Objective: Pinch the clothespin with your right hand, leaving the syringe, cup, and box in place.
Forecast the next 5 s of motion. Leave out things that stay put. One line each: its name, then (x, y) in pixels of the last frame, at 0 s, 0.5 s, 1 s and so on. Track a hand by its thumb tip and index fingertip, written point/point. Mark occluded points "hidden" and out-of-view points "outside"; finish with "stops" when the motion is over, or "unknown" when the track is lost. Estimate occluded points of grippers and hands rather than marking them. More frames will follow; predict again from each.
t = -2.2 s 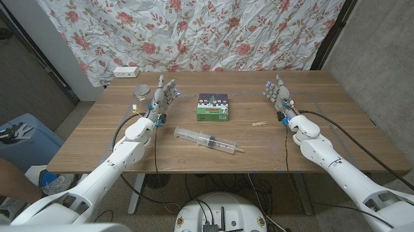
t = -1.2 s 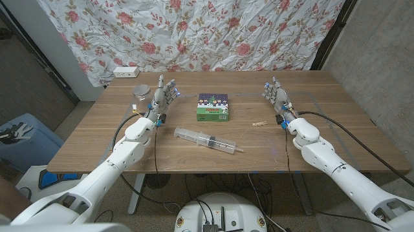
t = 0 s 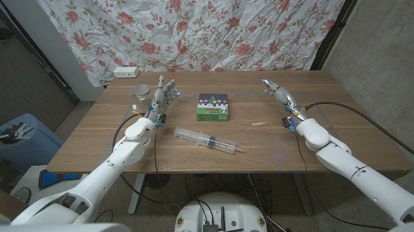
right robot hand: (263, 81)/(263, 81) (261, 87)/(262, 82) (259, 94)/(261, 84) (259, 101)/(260, 88) (261, 107)/(259, 92) (262, 111)/(258, 96) (264, 115)/(257, 100) (266, 119)/(259, 104) (267, 122)/(261, 108) (269, 125)/(263, 112) (269, 127)/(263, 115)

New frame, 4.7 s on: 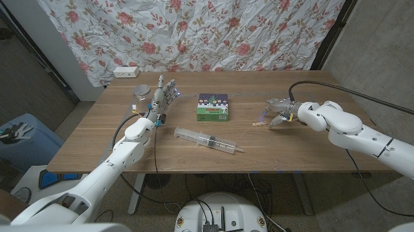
right robot hand: (269, 126)/(263, 114) (268, 127)/(263, 116) (268, 127)/(263, 119) (267, 127)/(263, 120) stops

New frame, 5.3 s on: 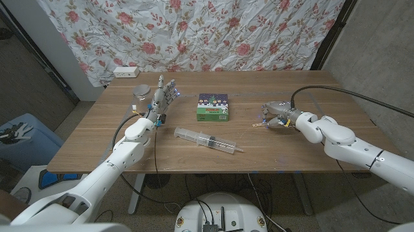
wooden clothespin: (260, 124) (260, 122) (260, 119) (260, 115) (259, 113) (258, 111) (257, 109) stops
right robot hand: (265, 126)/(263, 122) (266, 123)/(264, 120) (266, 120)/(265, 117) (266, 117)/(265, 114) (265, 115)/(263, 112) (264, 114)/(262, 111) (263, 113)/(261, 110) (262, 113)/(260, 111) stops

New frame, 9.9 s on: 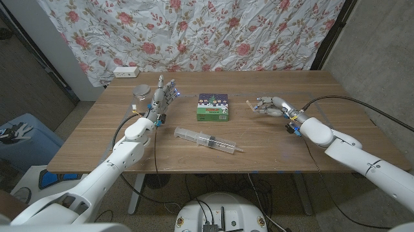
wooden clothespin: (251, 106) (252, 106) (253, 106) (253, 107) (253, 109) (253, 111) (254, 113) (253, 115) (253, 117) stops
right robot hand: (257, 111)/(254, 108) (258, 111)/(255, 108) (259, 110)/(256, 107) (260, 111)/(257, 108) (260, 111)/(257, 108) (261, 112)/(258, 109) (260, 114)/(258, 111) (260, 116)/(257, 113) (259, 117)/(257, 114) stops

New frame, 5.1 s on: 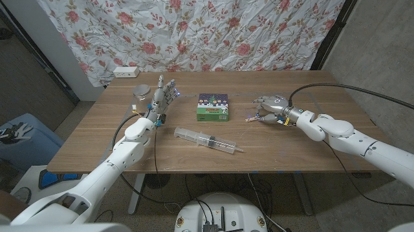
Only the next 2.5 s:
right robot hand: (259, 120)/(257, 116) (259, 120)/(256, 112) (259, 119)/(255, 108) (259, 115)/(255, 103) (259, 106)/(258, 96) (259, 97)/(261, 90)

